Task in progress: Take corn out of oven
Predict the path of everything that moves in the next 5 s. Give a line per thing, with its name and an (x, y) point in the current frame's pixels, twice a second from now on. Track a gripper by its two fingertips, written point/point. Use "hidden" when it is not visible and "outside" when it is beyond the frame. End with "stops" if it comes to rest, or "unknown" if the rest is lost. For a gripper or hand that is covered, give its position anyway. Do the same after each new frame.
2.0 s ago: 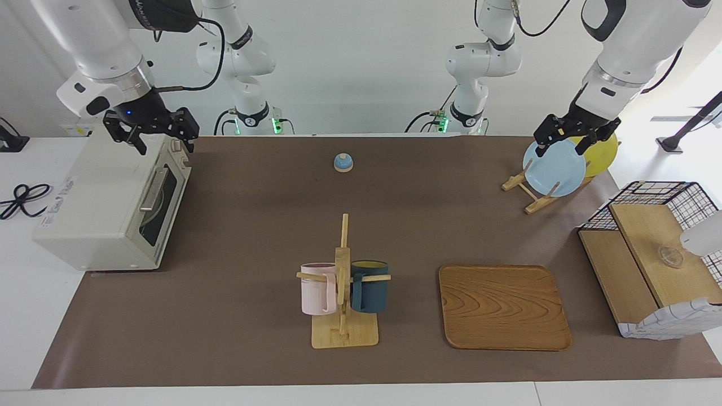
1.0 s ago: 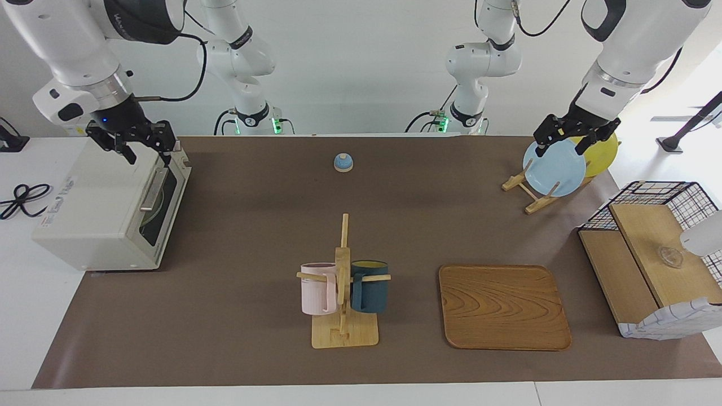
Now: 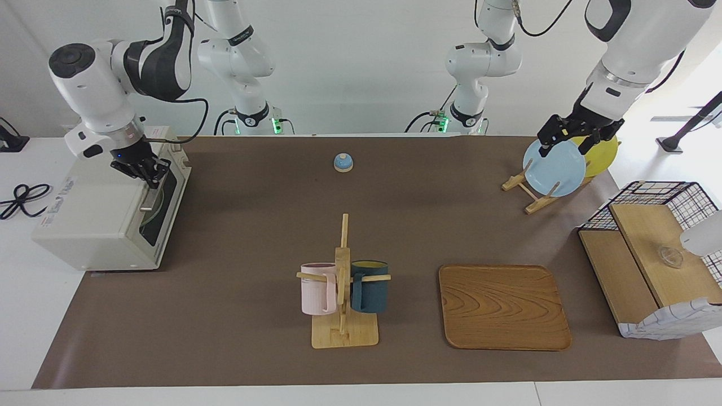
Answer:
toaster oven door: (161, 204) (161, 204) (162, 204) (173, 202) (178, 204) (196, 216) (198, 218) stops
pale green plate: hidden hidden hidden (140, 204) (144, 204) (156, 205) (157, 206) stops
yellow corn cob: hidden hidden hidden (138, 200) (142, 200) (155, 201) (157, 201) stops
robot's left gripper: (546, 153)/(583, 150) (546, 154)/(583, 150) (544, 154)/(581, 151) (543, 155)/(581, 151) (542, 156)/(580, 153) (539, 157)/(577, 155) (538, 158)/(576, 155) (538, 158)/(575, 156) (535, 164)/(573, 162) (532, 164)/(569, 163) (529, 168)/(565, 167)
robot's right gripper: (154, 186)/(154, 186) (150, 186)/(151, 187) (153, 187)/(153, 187) (184, 194)/(184, 195) (216, 215)/(216, 215) (224, 222)/(224, 222) (228, 226)/(228, 226) (229, 226)/(229, 226) (229, 226)/(229, 226) (221, 222)/(228, 223) (204, 212)/(219, 213)

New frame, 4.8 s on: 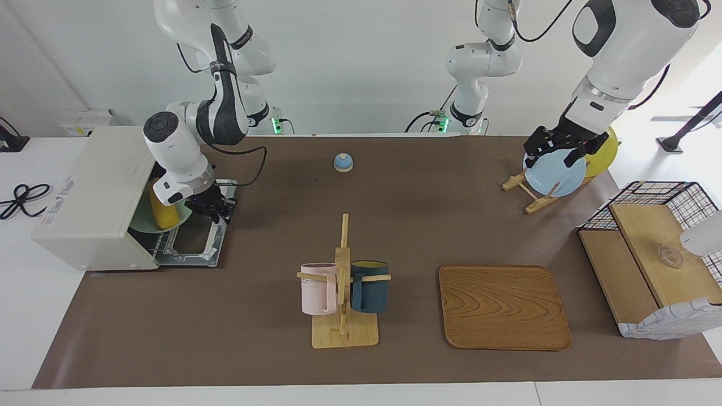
pale green plate: (161, 208) (161, 208) (161, 208) (161, 207) (164, 207) (182, 209) (265, 207) (338, 207) (353, 213) (358, 218) (360, 221)
yellow corn cob: (162, 203) (162, 203) (162, 203) (163, 203) (165, 203) (174, 206) (256, 202) (329, 204) (345, 209) (353, 215) (358, 219)
robot's left gripper: (531, 166)/(568, 164) (527, 170)/(563, 169) (525, 174)/(561, 173) (522, 174)/(558, 173) (520, 174)/(556, 174) (519, 174)/(556, 174) (520, 175)/(556, 174) (520, 175)/(557, 175) (521, 179)/(557, 178) (519, 182)/(554, 182) (493, 188)/(530, 190)
robot's right gripper: (213, 219)/(225, 220) (191, 205)/(206, 207) (183, 202)/(196, 204) (188, 204)/(201, 206) (195, 205)/(197, 205) (217, 199)/(218, 199) (295, 204)/(296, 204) (372, 207)/(373, 207) (385, 219)/(385, 219) (386, 220)/(396, 222) (323, 221)/(326, 222)

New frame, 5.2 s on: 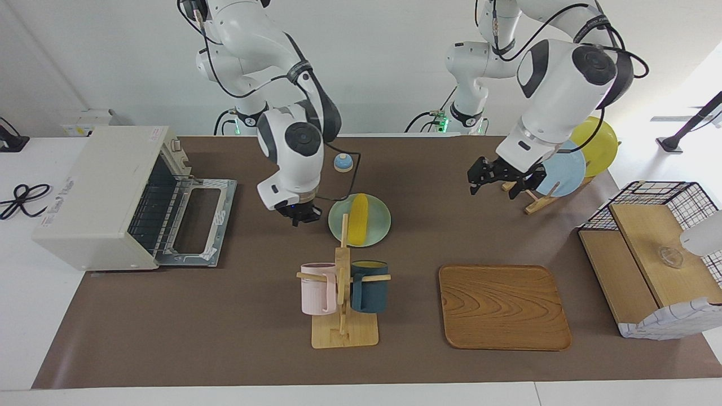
toaster oven door: (199, 222) (199, 222) (199, 222) (183, 210) (161, 204) stops
yellow corn cob: (358, 219) (358, 219) (358, 219) (358, 219) (358, 219) (361, 219) (409, 230) (471, 256) (500, 296) (501, 302) (501, 302)
robot's left gripper: (467, 195)/(503, 198) (394, 200)/(427, 205) (358, 211)/(388, 219) (349, 223)/(379, 231) (347, 224)/(375, 232) (352, 227)/(369, 231) (403, 235)/(423, 236) (479, 279)/(498, 277) (500, 311)/(518, 308) (499, 313)/(520, 312) (518, 280)/(553, 278)
robot's right gripper: (285, 225)/(285, 225) (239, 223)/(240, 223) (230, 219)/(230, 219) (200, 192)/(200, 192) (163, 176)/(163, 176) (173, 162)/(175, 163) (164, 157)/(192, 158) (154, 153)/(195, 153) stops

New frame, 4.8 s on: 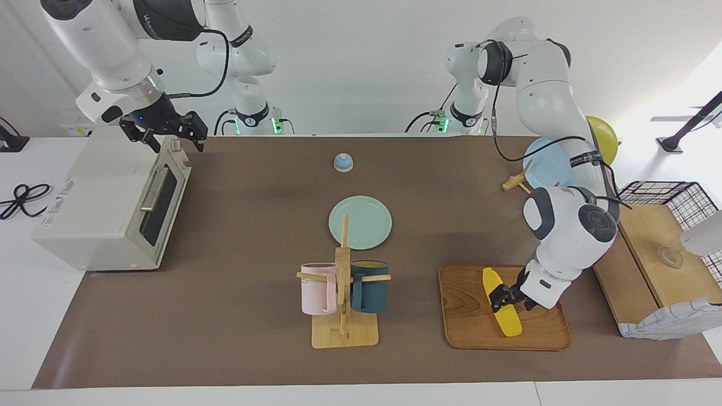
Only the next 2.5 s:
robot's left gripper: (500, 304)/(532, 302) (540, 228)/(578, 225) (548, 140)/(587, 137) (536, 143)/(572, 141) stops

